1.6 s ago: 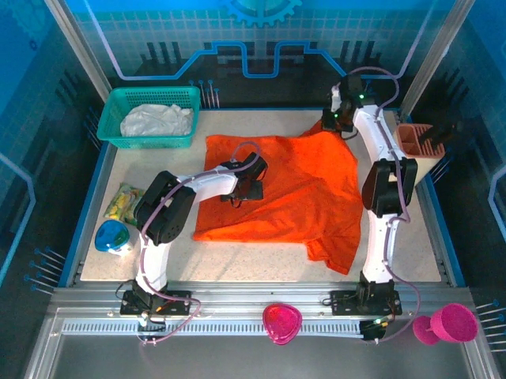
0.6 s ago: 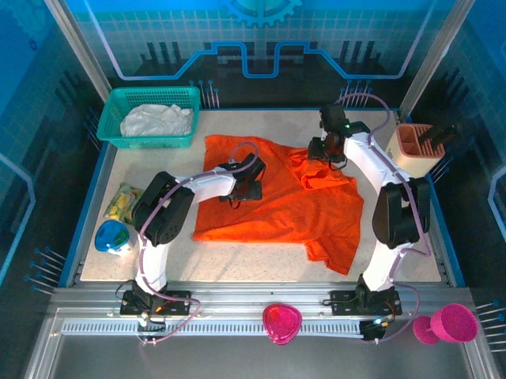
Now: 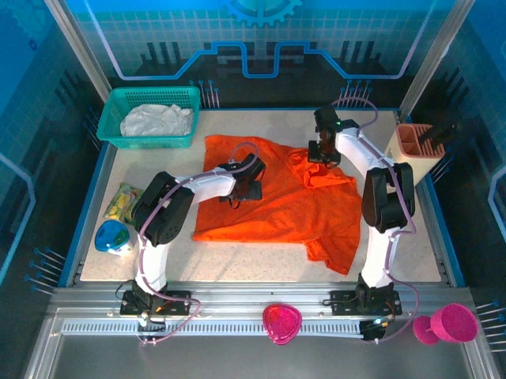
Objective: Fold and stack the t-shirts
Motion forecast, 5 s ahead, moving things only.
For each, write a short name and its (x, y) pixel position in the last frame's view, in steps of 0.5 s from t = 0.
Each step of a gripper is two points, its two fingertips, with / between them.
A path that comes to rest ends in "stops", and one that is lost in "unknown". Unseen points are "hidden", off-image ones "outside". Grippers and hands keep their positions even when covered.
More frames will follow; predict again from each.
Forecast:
orange t-shirt: (283, 198) (280, 200) (277, 203) (273, 206) (273, 206) (273, 206) (273, 206) (275, 203) (282, 197) (285, 193) (285, 193)
robot's left gripper: (228, 196)/(252, 194) (228, 196)/(252, 194) (225, 196)/(249, 194) (223, 196)/(250, 193) (180, 201)/(207, 191) (189, 217)/(214, 208) (198, 225)/(220, 218) (199, 225)/(220, 218) (200, 223)/(225, 216) (203, 220)/(230, 213) (195, 205)/(223, 198)
robot's right gripper: (317, 161)/(318, 161) (288, 172)/(290, 171) (278, 186)/(288, 183) (271, 202)/(280, 195) (264, 202)/(272, 196) (264, 201)/(271, 195) (265, 203)/(271, 198) (271, 187)/(272, 187) (332, 118)/(349, 115) (323, 139)/(343, 137) (320, 191)/(339, 193)

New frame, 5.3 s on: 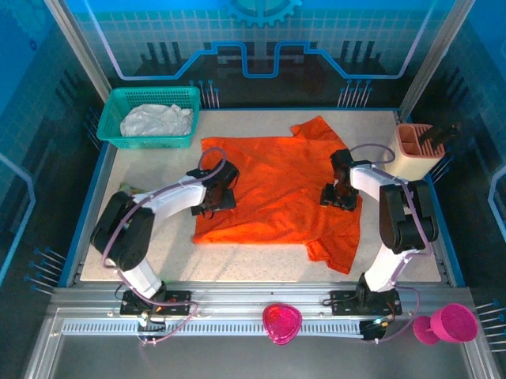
orange t-shirt: (285, 193) (295, 191) stops
robot's left gripper: (201, 208)/(225, 204) (216, 209)/(236, 206) (217, 188)/(241, 185) (211, 140)/(228, 138) (209, 142)/(222, 142) (205, 142)/(217, 141) (209, 144)/(219, 142) (211, 144)/(211, 144) (227, 145)/(228, 145) (228, 138)/(228, 138) (227, 146)/(227, 146)
robot's right gripper: (326, 205)/(341, 208) (337, 201)/(351, 207) (335, 198)/(352, 204) (339, 191)/(350, 195) (334, 194)/(344, 197) (334, 197)/(343, 200) (334, 198)/(343, 200) (333, 199)/(343, 201) (338, 144)/(352, 148) (336, 141)/(351, 142) (344, 150)/(345, 150)

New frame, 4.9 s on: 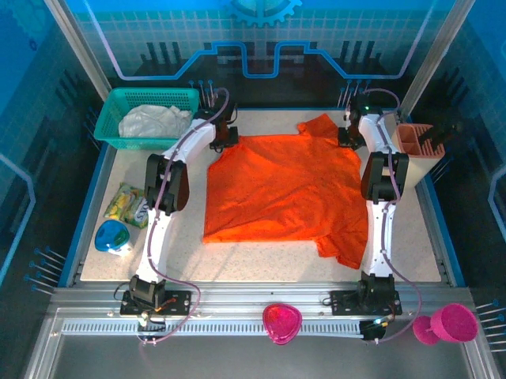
orange t-shirt: (293, 191) (293, 193) (290, 197) (290, 197) (290, 197) (290, 197) (290, 197) (291, 188) (295, 165) (298, 175) (287, 212)
robot's left gripper: (227, 144)/(228, 144) (226, 145)/(226, 145) (223, 150)/(223, 150) (223, 150)/(223, 150) (224, 150)/(225, 150) (225, 150)/(225, 150) (226, 155)/(226, 155) (225, 136)/(225, 136) (214, 107)/(214, 107) (148, 142)/(148, 142) (131, 153)/(131, 153)
robot's right gripper: (344, 147)/(346, 147) (339, 150)/(339, 151) (304, 181)/(315, 182) (338, 144)/(350, 147) (334, 153)/(344, 155) (335, 154)/(342, 156) (335, 152)/(336, 152) (339, 128)/(340, 128) (371, 103)/(372, 102) (457, 132)/(458, 132) (473, 141)/(474, 140)

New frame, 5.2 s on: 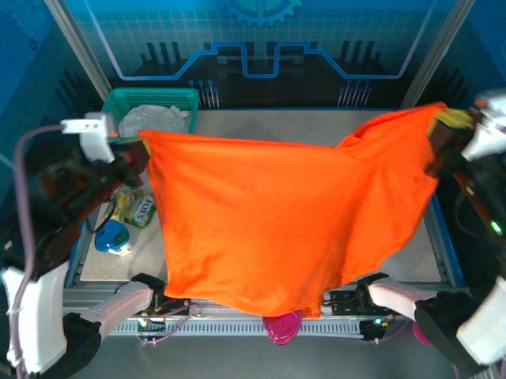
orange t-shirt: (280, 211) (278, 194) (282, 171) (284, 169) (283, 174) (281, 179) (281, 181) (281, 182) (281, 182) (278, 184) (276, 186)
robot's left gripper: (146, 140)/(146, 140) (197, 127)/(197, 127) (217, 119)/(217, 119) (214, 121)/(214, 121) (211, 124)/(211, 124) (210, 131)/(210, 131) (208, 135)/(210, 135) (199, 141)/(214, 140) (209, 112)/(227, 112) (196, 149)/(215, 148) (182, 202)/(200, 196)
robot's right gripper: (435, 109)/(436, 109) (340, 98)/(341, 98) (340, 115)/(341, 115) (343, 116)/(344, 116) (344, 127)/(345, 127) (341, 147)/(342, 147) (338, 159)/(339, 159) (330, 169)/(341, 169) (319, 138)/(321, 138) (307, 169)/(307, 169) (307, 165)/(309, 165)

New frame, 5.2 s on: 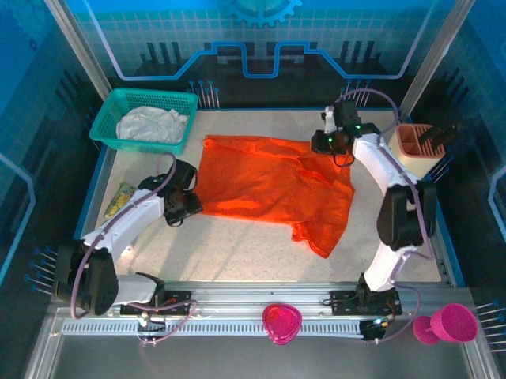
orange t-shirt: (276, 186) (276, 186) (275, 186) (274, 187) (275, 187) (276, 187) (276, 188) (278, 188) (277, 184) (276, 177) (274, 175)
robot's left gripper: (180, 216)/(195, 209) (180, 217)/(192, 209) (185, 216)/(193, 210) (188, 213)/(188, 213) (193, 207)/(193, 207) (198, 194)/(198, 194) (196, 193)/(196, 193) (195, 195)/(196, 195) (190, 199)/(190, 199) (189, 183)/(189, 183) (197, 174)/(197, 174)
robot's right gripper: (313, 147)/(318, 147) (323, 155)/(329, 155) (325, 156)/(331, 156) (313, 160)/(323, 156) (307, 211)/(316, 194) (323, 259)/(322, 240) (320, 265)/(319, 251) (321, 259)/(321, 258) (321, 231)/(321, 230) (327, 195)/(327, 195) (334, 182)/(334, 181)

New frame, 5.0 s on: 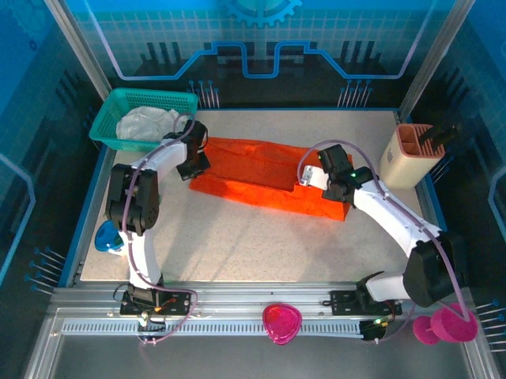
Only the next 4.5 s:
orange t-shirt: (274, 175) (273, 175) (272, 175) (272, 174) (272, 175) (272, 175) (272, 175) (264, 176) (264, 181) (265, 186)
robot's left gripper: (196, 174)/(197, 174) (196, 170)/(196, 170) (194, 171)/(200, 169) (191, 168)/(207, 163) (214, 121)/(221, 119) (225, 148)/(226, 148) (223, 159)/(223, 159) (216, 185)/(216, 185) (231, 214)/(238, 213) (221, 199)/(224, 199)
robot's right gripper: (334, 182)/(334, 181) (331, 175)/(331, 174) (327, 174)/(329, 169) (328, 163)/(338, 154) (338, 162)/(343, 162) (318, 198)/(318, 198) (322, 195)/(322, 195) (322, 167)/(322, 168) (314, 150)/(314, 150) (311, 157)/(311, 158)

